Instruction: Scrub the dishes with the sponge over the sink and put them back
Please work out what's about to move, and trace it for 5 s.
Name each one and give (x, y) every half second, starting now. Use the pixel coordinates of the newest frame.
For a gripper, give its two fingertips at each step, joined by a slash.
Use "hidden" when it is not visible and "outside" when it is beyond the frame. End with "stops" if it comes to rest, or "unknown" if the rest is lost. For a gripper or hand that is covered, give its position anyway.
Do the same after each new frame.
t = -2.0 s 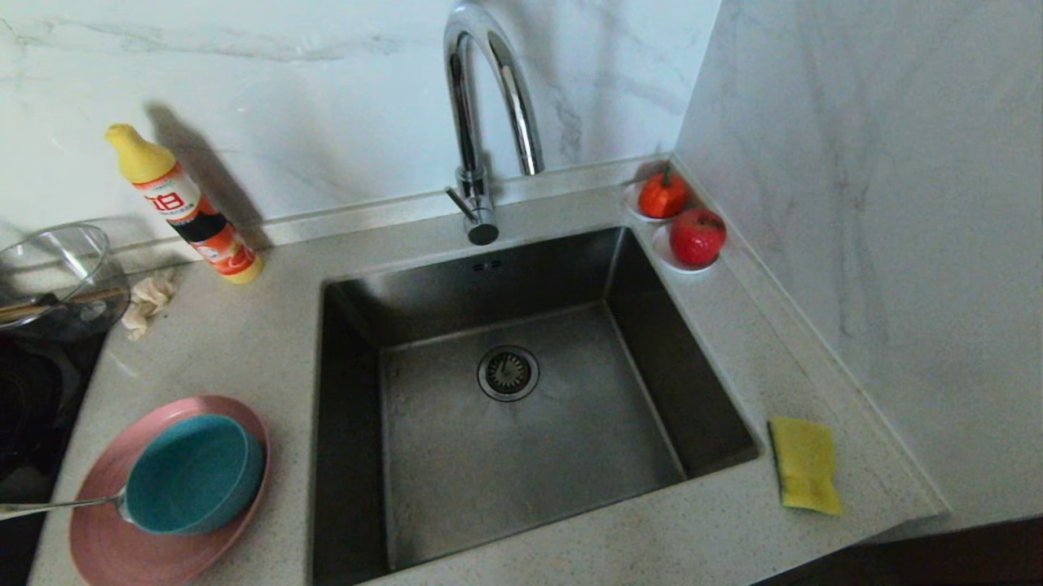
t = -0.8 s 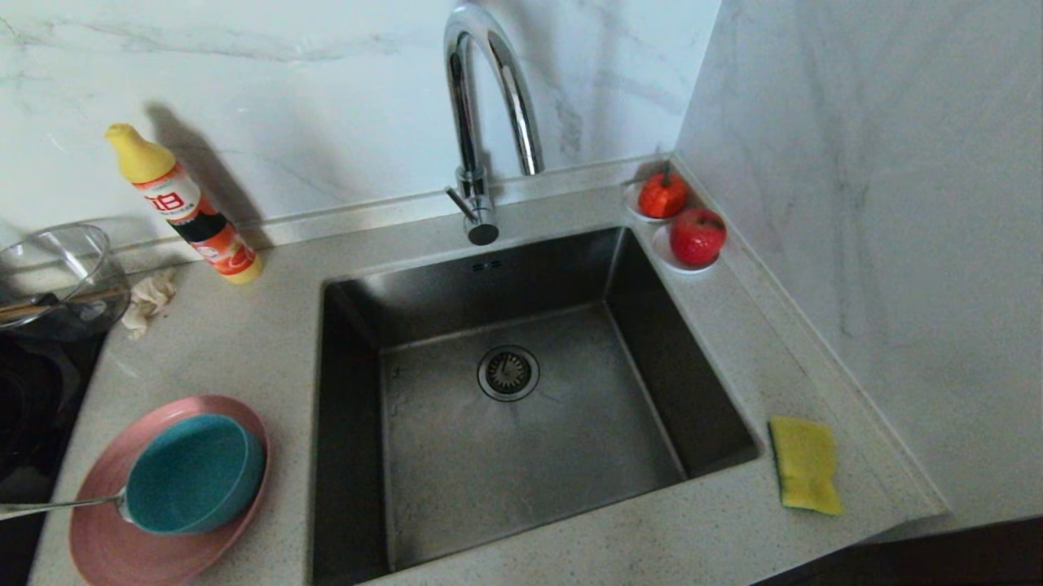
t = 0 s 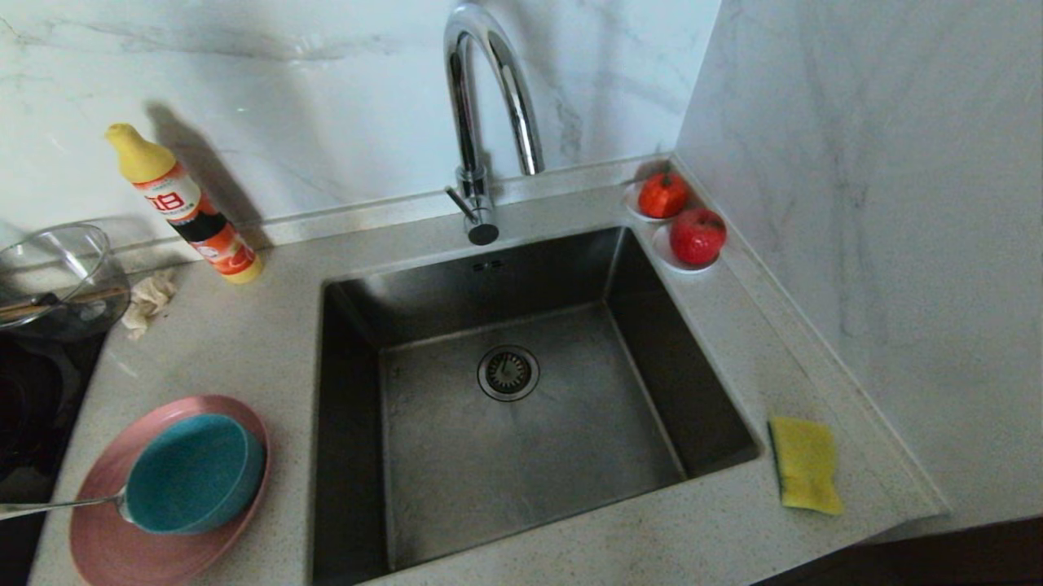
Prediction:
robot's left gripper: outside (89, 353)/(91, 353) (161, 330)/(162, 329) (147, 325)/(207, 307) (128, 293)/(211, 267) (133, 281)/(219, 252) (134, 273)/(220, 243) (145, 262)/(228, 233) (146, 250)/(228, 221) (153, 246)/(234, 219) (155, 240)/(236, 213)

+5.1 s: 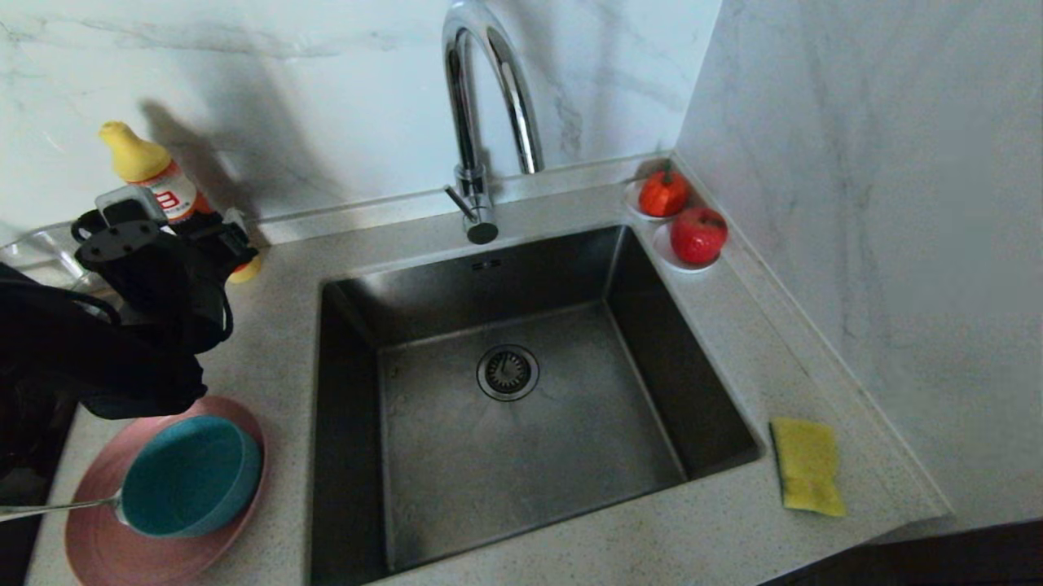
yellow dish soap bottle: (187, 207) (189, 200) (184, 197) (168, 170) (151, 142) (183, 117) (256, 157) (320, 219) (371, 253) (495, 291) (648, 344)
robot's left gripper: (165, 238)/(231, 216) (181, 223)/(219, 211) (175, 220)/(213, 208) (153, 216)/(195, 204) (141, 183)/(187, 172) (171, 145)/(225, 141) (256, 207)/(312, 219) (310, 264)/(363, 295) (339, 288)/(388, 334) (438, 319)/(483, 378) (565, 381)/(608, 450)

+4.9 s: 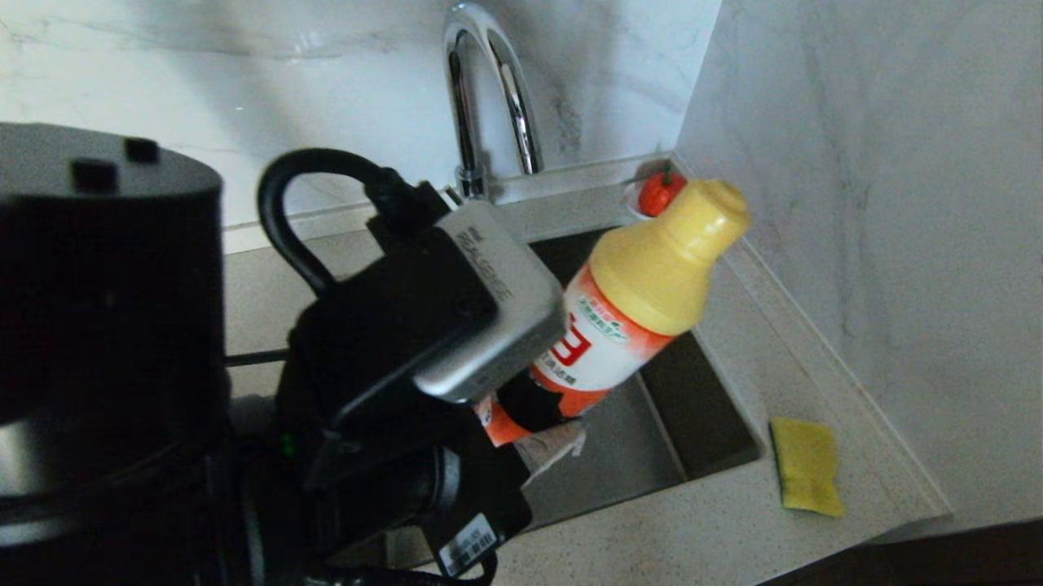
yellow dish soap bottle: (606, 326) (756, 397) (799, 485) (822, 557) (804, 572) (784, 583) (757, 581) (736, 554) stops
robot's left gripper: (532, 361)/(576, 428) (648, 411)/(691, 483) (695, 472)/(728, 549) (714, 523)/outside (716, 544)/outside (727, 574)/outside (703, 573)/outside (692, 531)/outside (703, 524)/(705, 582) (686, 526)/(684, 579) (708, 516)/(705, 567)

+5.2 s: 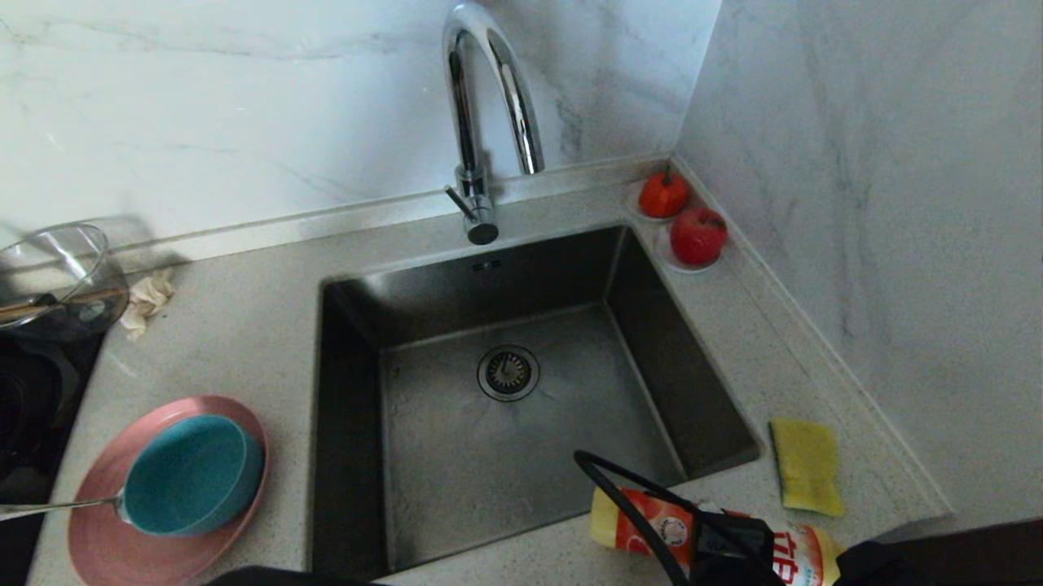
yellow dish soap bottle: (733, 545) (706, 515) (701, 485) (710, 458) (697, 448) (691, 439) stops
robot's left gripper: (704, 511)/(701, 560) (679, 487)/(677, 532) (678, 460)/(679, 503) (686, 437)/(688, 478) (670, 429)/(672, 467) (669, 417)/(670, 455) (673, 425)/(670, 465) (672, 416)/(667, 457) (670, 406)/(663, 446) (675, 412)/(667, 453) (676, 415)/(667, 455)

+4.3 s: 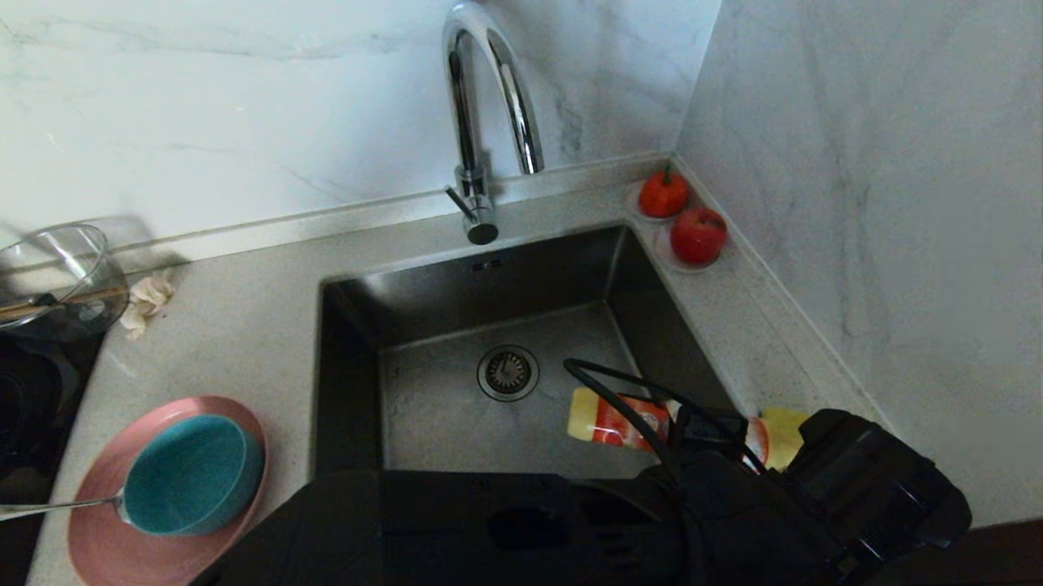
yellow dish soap bottle: (693, 433) (694, 436) (696, 439) (696, 439) (695, 439) (692, 434) (701, 432) (708, 429) (702, 428) (693, 394) hidden
robot's left gripper: (672, 409)/(665, 450) (676, 414)/(667, 454) (675, 416)/(666, 456) (679, 418)/(671, 457) (675, 416)/(666, 454) (670, 412)/(661, 451) (677, 412)/(670, 450) (680, 403)/(678, 441) (673, 419)/(685, 459) (651, 399)/(683, 436) (553, 288)/(610, 319)

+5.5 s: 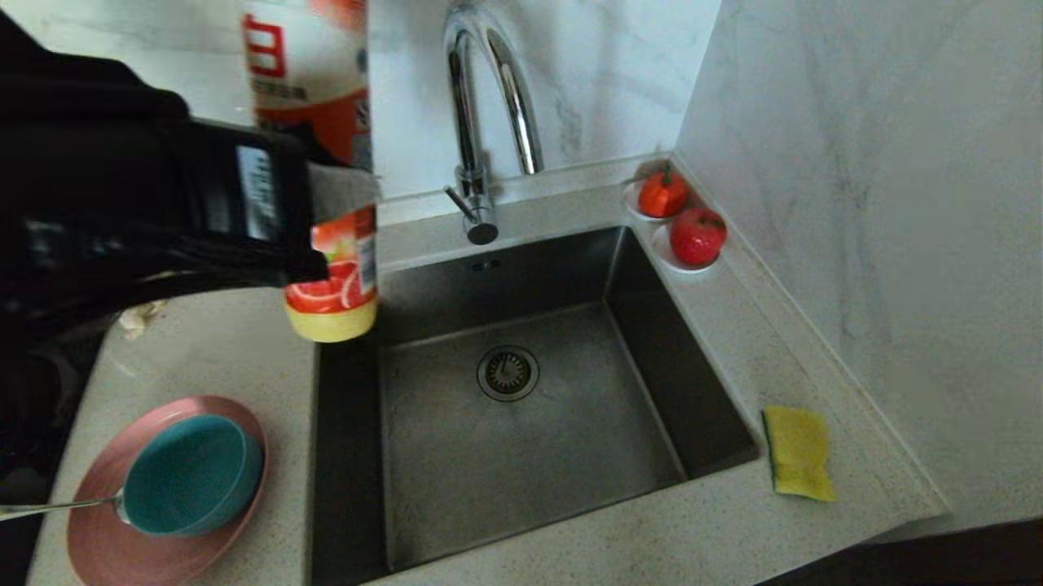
yellow dish soap bottle: (316, 122) (91, 121) (27, 180) (71, 204) (113, 218) (143, 233) (167, 232) (172, 216) stops
robot's left gripper: (293, 169)/(362, 185) (46, 152)/(126, 155) outside/(64, 202) (48, 242)/(109, 225) (109, 259)/(159, 242) (133, 265)/(178, 249) (152, 254)/(193, 239) (162, 240)/(200, 225) (170, 238)/(207, 222) (173, 243)/(209, 227) (157, 250)/(214, 225)

